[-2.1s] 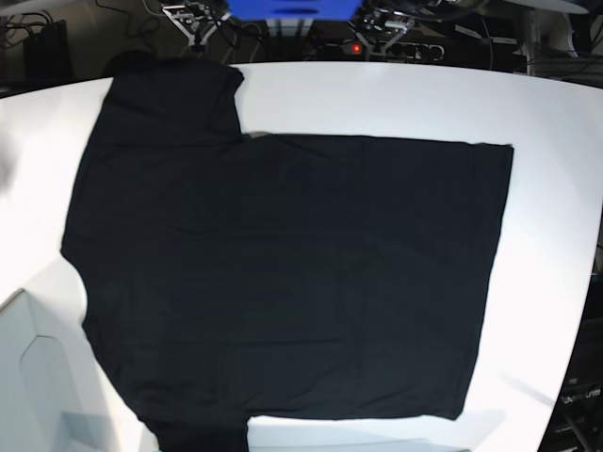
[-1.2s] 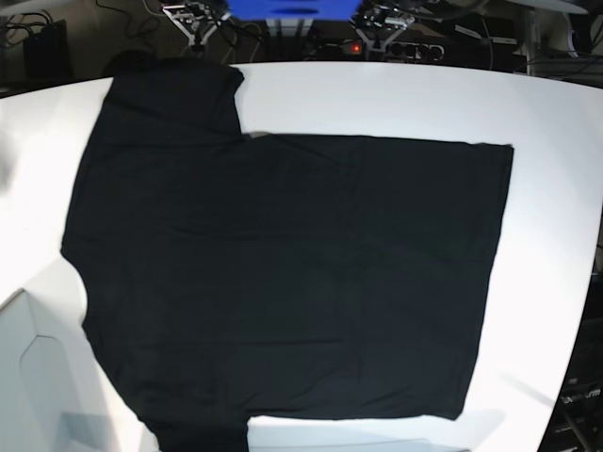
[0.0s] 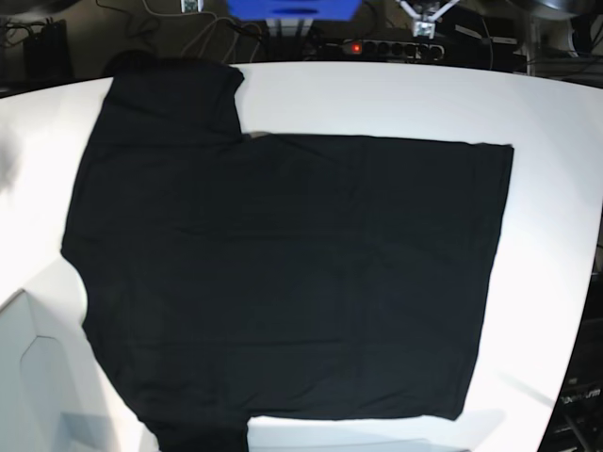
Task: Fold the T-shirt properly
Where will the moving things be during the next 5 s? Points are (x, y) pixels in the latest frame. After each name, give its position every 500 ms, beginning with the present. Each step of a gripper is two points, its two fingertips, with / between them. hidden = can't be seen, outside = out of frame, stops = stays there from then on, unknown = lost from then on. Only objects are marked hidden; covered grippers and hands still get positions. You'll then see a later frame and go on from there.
black T-shirt: (271, 260) (271, 260) (271, 260) (271, 260) (272, 259) (272, 258) (272, 257) (272, 257) (274, 253) (275, 253) (282, 276)
robot's left gripper: (414, 6)/(414, 6) (442, 20)/(442, 20) (506, 105)/(472, 102) (524, 142)/(494, 151) (512, 153)/(483, 163) (493, 154)/(491, 154) (492, 147)/(491, 148) (494, 147)/(494, 147) (500, 144)/(499, 145) (499, 151)/(498, 152) (526, 189)/(525, 190)
robot's right gripper: outside outside (157, 65)/(139, 66) (157, 81)/(137, 82) (158, 81)/(136, 83) (139, 83)/(115, 84) (124, 105)/(94, 104) (118, 104)/(89, 102) (129, 109)/(121, 110) (103, 127)/(101, 127) (94, 183)/(92, 183)

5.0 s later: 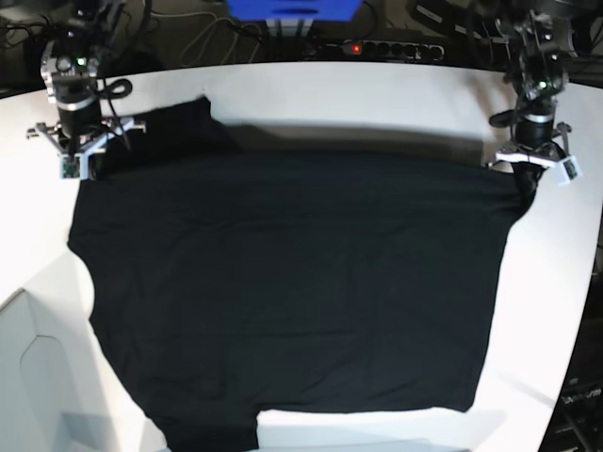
black T-shirt: (282, 274) (280, 304) (278, 313) (280, 316) (281, 316) (281, 317) (282, 317) (284, 317) (285, 316) (293, 310) (296, 305)
robot's left gripper: (526, 187)/(525, 187) (510, 237)/(510, 238) (509, 269)/(508, 269) (508, 270)/(507, 270) (508, 276)/(508, 277) (513, 279)/(507, 283) (524, 263)/(501, 280) (510, 239)/(489, 256) (502, 234)/(501, 235) (516, 224)/(515, 225) (517, 224)/(516, 225)
robot's right gripper: (96, 175)/(93, 175) (84, 257)/(82, 257) (92, 290)/(90, 290) (111, 303)/(109, 303) (111, 315)/(109, 315) (116, 323)/(104, 322) (117, 311)/(98, 310) (94, 283)/(72, 282) (72, 255)/(51, 252) (96, 244)/(74, 245) (104, 243)/(82, 243)

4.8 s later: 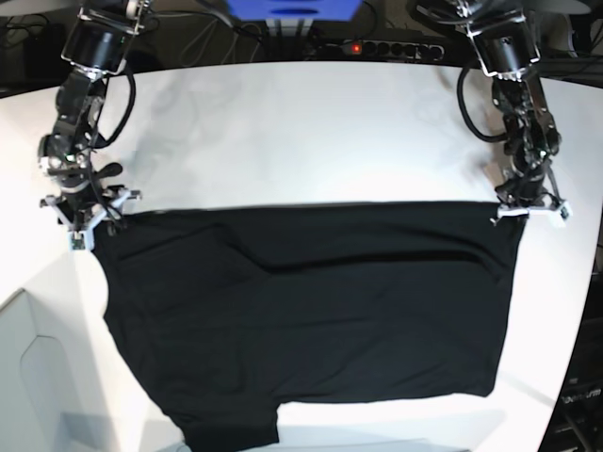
black T-shirt: (298, 306) (294, 304) (291, 302) (286, 279) (273, 305) (269, 293) (272, 246) (274, 216) (273, 206) stops
robot's left gripper: (517, 224)/(516, 225) (517, 224)/(516, 225) (517, 220)/(516, 221) (524, 197)/(523, 198) (528, 258)/(527, 259) (524, 227)/(523, 228) (514, 164)/(513, 164) (510, 122)/(508, 123) (510, 118)/(509, 119) (563, 114)/(541, 134) (575, 225)/(552, 246)
robot's right gripper: (117, 233)/(95, 234) (105, 233)/(85, 232) (96, 226)/(93, 226) (74, 202)/(70, 203) (43, 292)/(39, 292) (47, 248)/(43, 248) (49, 179)/(44, 180) (51, 132)/(47, 132) (53, 119)/(49, 120) (59, 121)/(34, 125) (80, 253)/(53, 256)

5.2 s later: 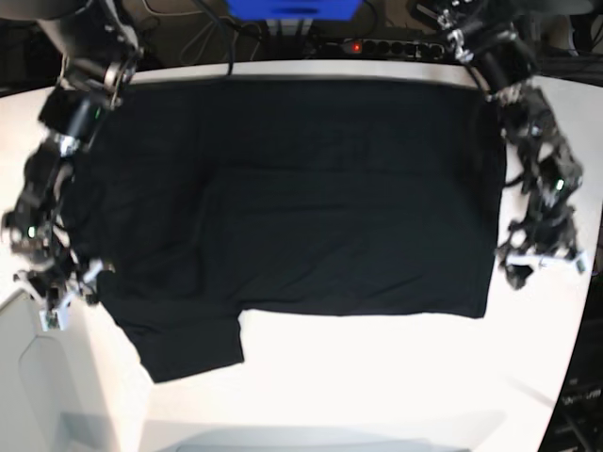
black T-shirt: (273, 204) (273, 204) (273, 204) (273, 204) (273, 204) (274, 200) (276, 191) (274, 172) (268, 158) stops
robot's left gripper: (543, 264)/(517, 284) (508, 306)/(480, 320) (495, 309)/(466, 319) (486, 299)/(470, 305) (478, 303)/(477, 304) (477, 303)/(476, 304) (500, 289)/(499, 290) (512, 242)/(511, 242) (499, 198)/(498, 199) (501, 192)/(491, 197) (513, 195)/(487, 208)
robot's right gripper: (97, 298)/(72, 300) (110, 314)/(88, 311) (120, 306)/(101, 303) (116, 304)/(114, 304) (116, 307)/(114, 307) (88, 307)/(86, 307) (82, 293)/(79, 294) (75, 261)/(73, 261) (82, 229)/(80, 229) (77, 222)/(58, 223) (83, 239)/(61, 242)

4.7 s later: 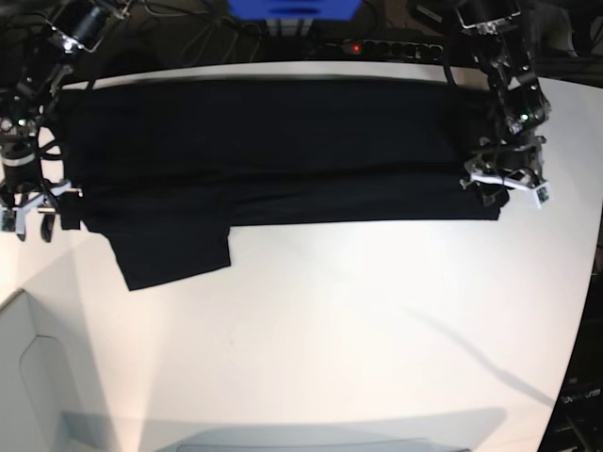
robot's left gripper: (509, 190)/(486, 203) (512, 192)/(486, 205) (512, 195)/(486, 208) (506, 186)/(481, 199) (507, 186)/(482, 199) (511, 188)/(485, 201) (514, 194)/(488, 207) (537, 199)/(512, 215) (525, 195)/(501, 210) stops
robot's right gripper: (52, 241)/(29, 240) (114, 236)/(93, 240) (127, 248)/(107, 250) (136, 251)/(132, 251) (120, 249)/(118, 250) (103, 192)/(101, 192) (94, 175)/(91, 176) (82, 186)/(58, 190) (112, 199)/(89, 202) (99, 185)/(98, 185) (91, 188)/(78, 189)

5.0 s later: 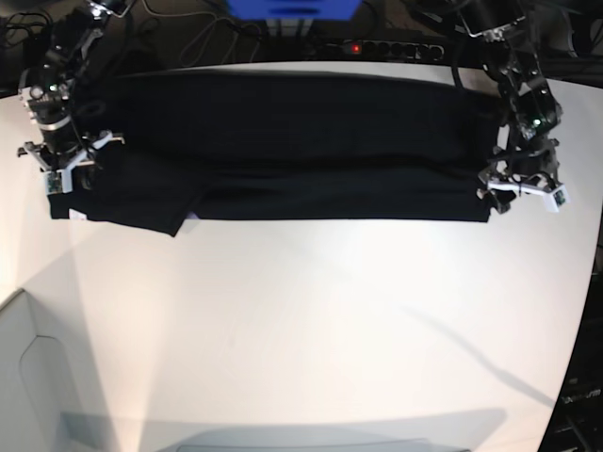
robot's left gripper: (526, 195)/(502, 210) (526, 194)/(502, 210) (529, 194)/(504, 210) (548, 189)/(525, 206) (532, 182)/(513, 200) (502, 200)/(480, 215) (489, 205)/(463, 218) (482, 213)/(470, 220) (488, 212)/(487, 212) (516, 183)/(516, 184) (502, 167)/(501, 167)
robot's right gripper: (91, 188)/(78, 189) (103, 173)/(82, 175) (77, 184)/(76, 185) (68, 169)/(66, 169) (83, 152)/(82, 153) (82, 155)/(81, 155) (83, 153)/(82, 153) (83, 153)/(81, 153) (83, 153)/(81, 153) (81, 159)/(80, 159) (80, 158)/(79, 158)

